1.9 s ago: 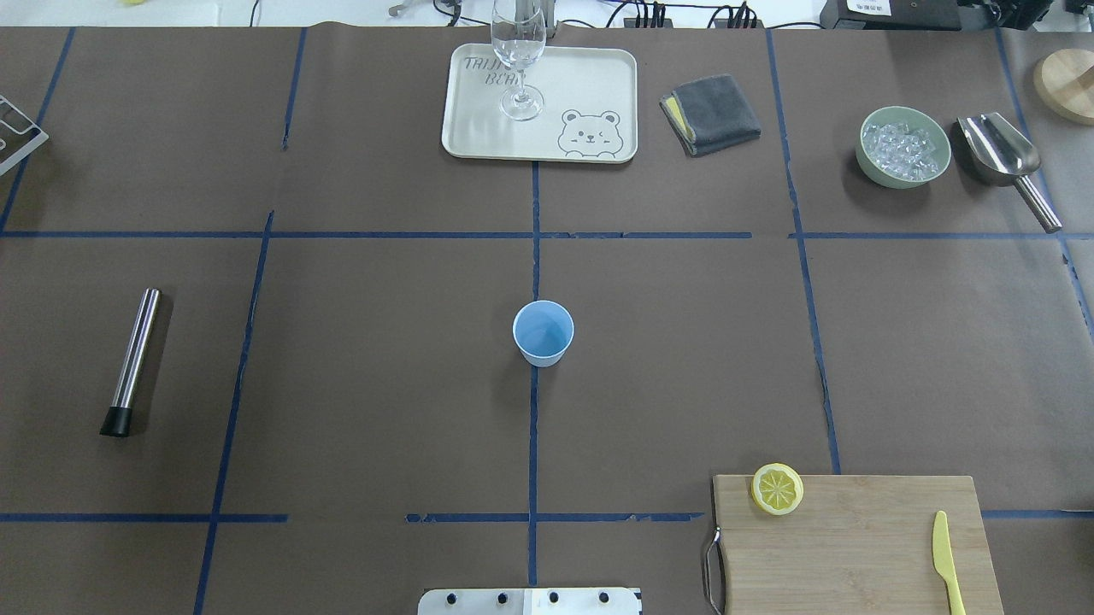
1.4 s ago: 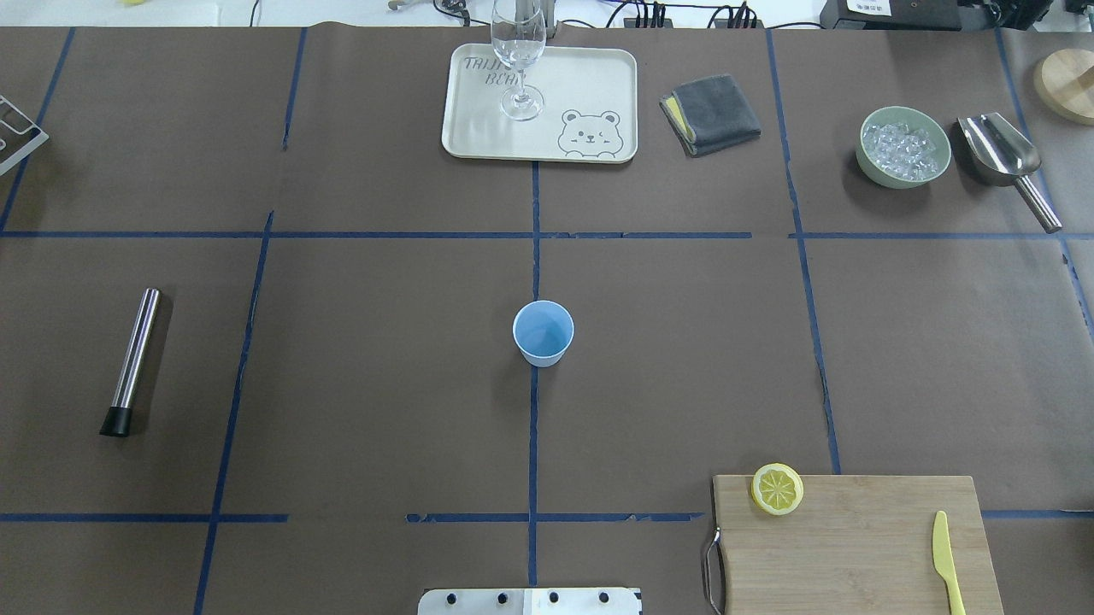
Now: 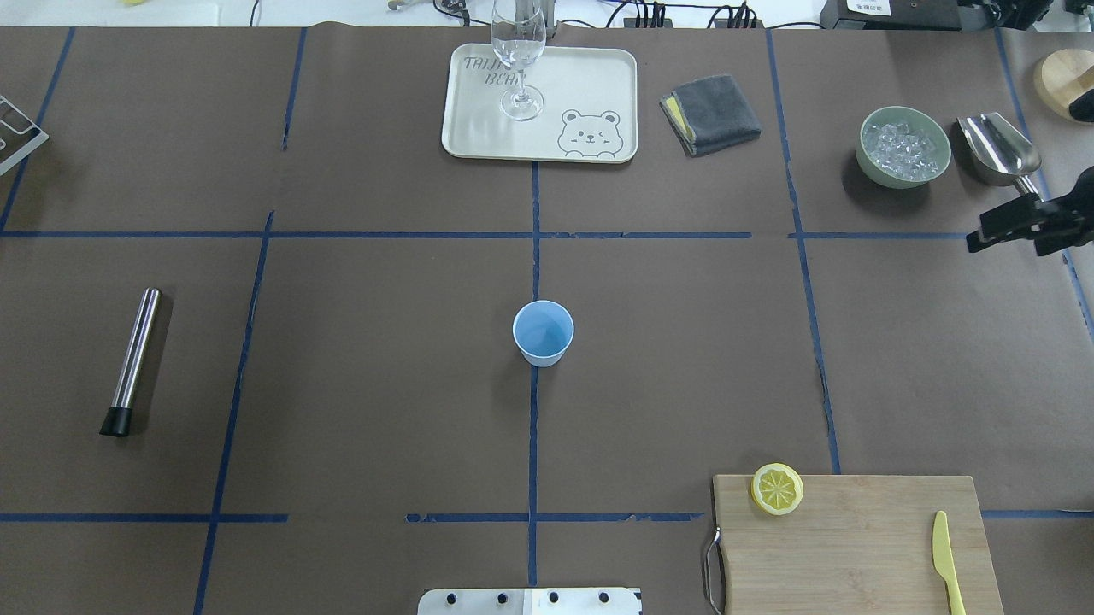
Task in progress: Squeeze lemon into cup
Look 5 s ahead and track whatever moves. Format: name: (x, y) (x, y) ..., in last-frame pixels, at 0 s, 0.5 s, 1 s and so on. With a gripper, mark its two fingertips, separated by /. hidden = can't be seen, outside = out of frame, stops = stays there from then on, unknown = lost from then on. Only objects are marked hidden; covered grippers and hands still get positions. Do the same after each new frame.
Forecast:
lemon slice: (778, 489) (778, 489) (778, 489) (778, 489) (778, 489) (778, 489) (778, 489) (778, 489) (778, 489) (774, 472) (773, 440)
robot's right gripper: (975, 246)/(1039, 248) (847, 327)/(913, 335) (767, 415)/(834, 421) (753, 473)/(821, 474) (753, 494)/(820, 493) (750, 502)/(817, 500) (747, 503)/(813, 501) (742, 503)/(808, 501) (747, 499)/(806, 498) (758, 497)/(795, 496) (759, 492)/(794, 492)

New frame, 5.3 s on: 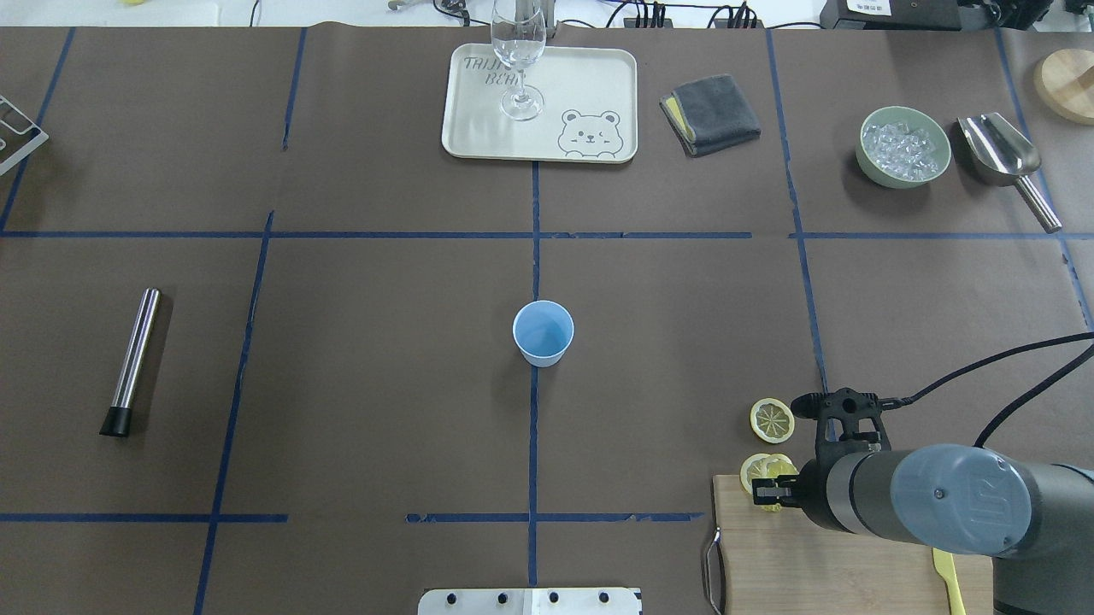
lemon slice: (778, 482) (778, 475) (723, 432) (667, 391) hidden hidden hidden (542, 338) stops
robot's left gripper: outside outside outside outside outside outside outside outside outside outside/(28, 228) (44, 278)/(114, 285)
robot's right gripper: (760, 489)/(791, 489) (758, 486)/(789, 486) (724, 453)/(759, 455) (600, 370)/(636, 375) (548, 331)/(580, 335) (531, 325)/(563, 329) (520, 322)/(562, 328) (508, 311)/(577, 320) (579, 264)/(650, 270) (721, 216)/(793, 215) (901, 179)/(971, 174)

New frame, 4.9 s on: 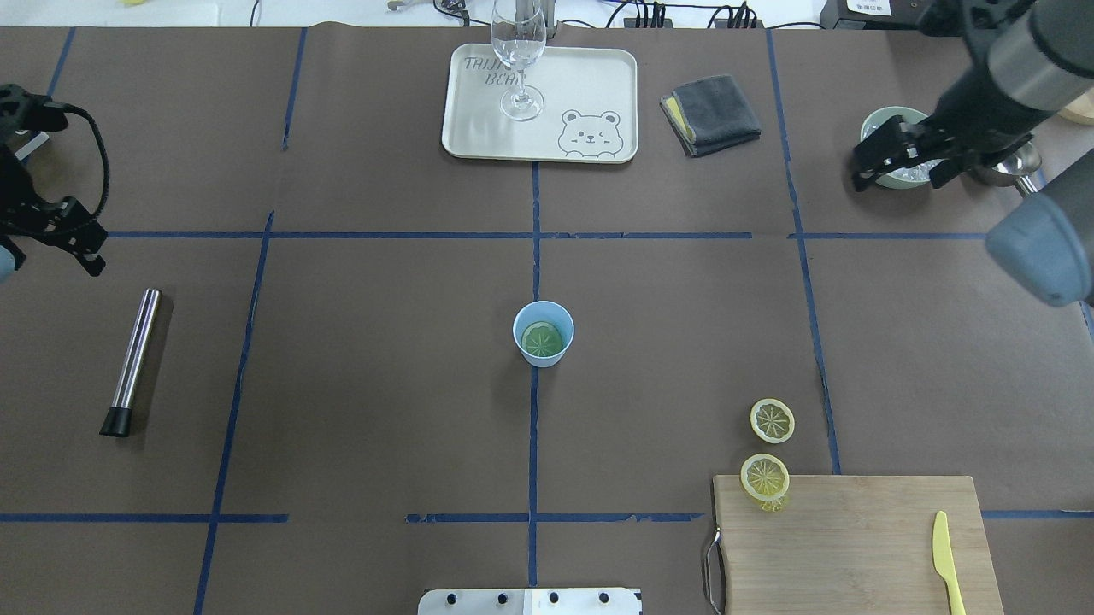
steel muddler with black tip: (133, 362) (133, 362) (133, 362) (133, 362) (135, 358) (139, 323) (151, 220) (214, 137) (298, 118) (382, 136) (461, 193)
robot's left gripper: (22, 264)/(96, 271) (73, 303)/(136, 309) (97, 319)/(159, 322) (118, 327)/(165, 329) (135, 331)/(153, 332) (140, 304)/(159, 306) (138, 179)/(161, 186) (207, 98)/(233, 104) (273, 54)/(299, 61) (362, 100)/(386, 105) (441, 176)/(464, 179)
robot's right gripper: (859, 186)/(930, 182) (990, 179)/(1054, 175) (1016, 199)/(1078, 193) (1024, 197)/(1086, 191) (1026, 191)/(1089, 186) (1033, 189)/outside (1064, 189)/outside outside outside outside outside

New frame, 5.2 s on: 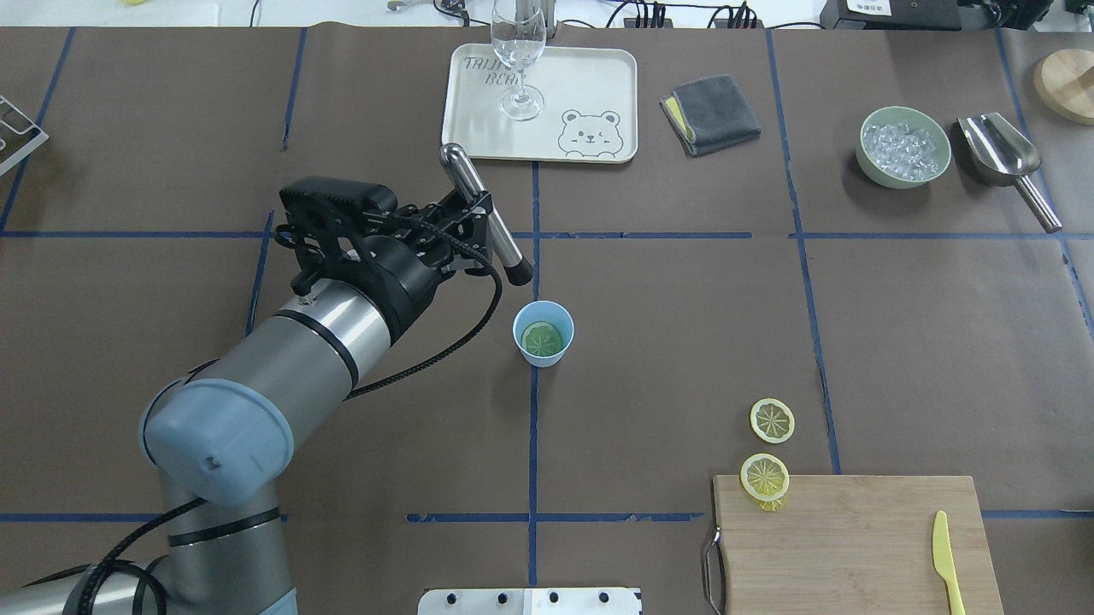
steel muddler with black tip: (487, 215) (510, 258) (522, 276) (526, 286) (527, 299) (528, 285) (510, 224) (412, 210) (283, 207) (218, 240) (190, 289)
robot's left gripper: (465, 195)/(487, 198) (493, 241)/(515, 245) (505, 255)/(526, 260) (505, 265)/(525, 269) (509, 282)/(529, 286) (514, 271)/(535, 276) (492, 204)/(513, 211) (402, 181)/(420, 189) (262, 163)/(281, 168) (172, 223)/(195, 226) (131, 304)/(155, 305)

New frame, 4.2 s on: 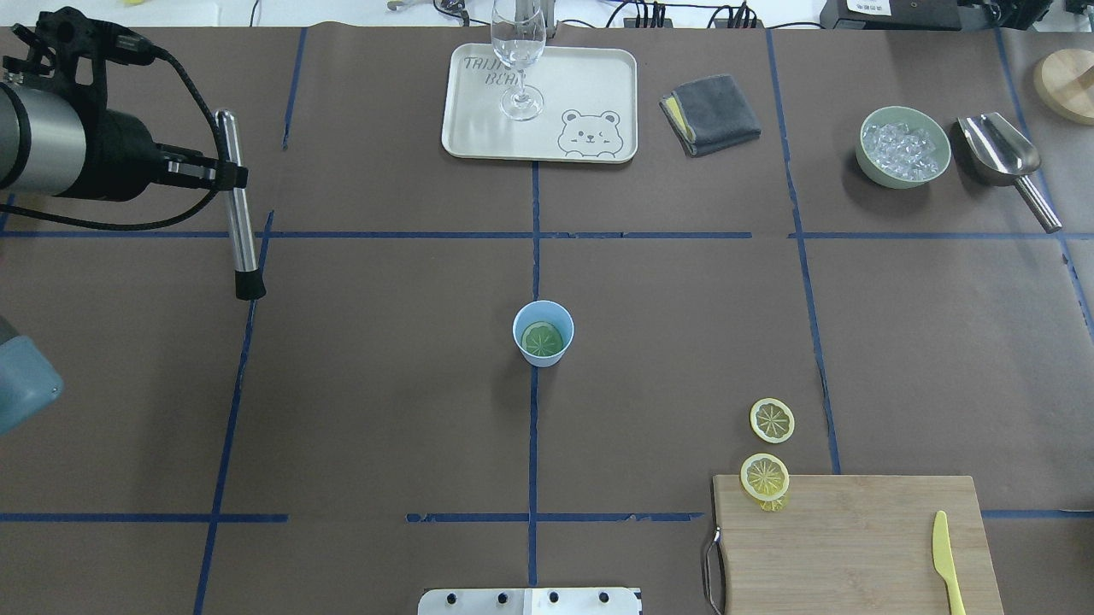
steel muddler with black tip: (238, 207) (209, 256) (181, 305) (156, 349) stops
robot's left gripper: (223, 175)/(244, 180) (152, 250)/(176, 252) (132, 316)/(155, 317) (151, 314)/(172, 316) (150, 313)/(174, 315) (123, 287)/(190, 291) (45, 191)/(117, 199) outside outside outside outside

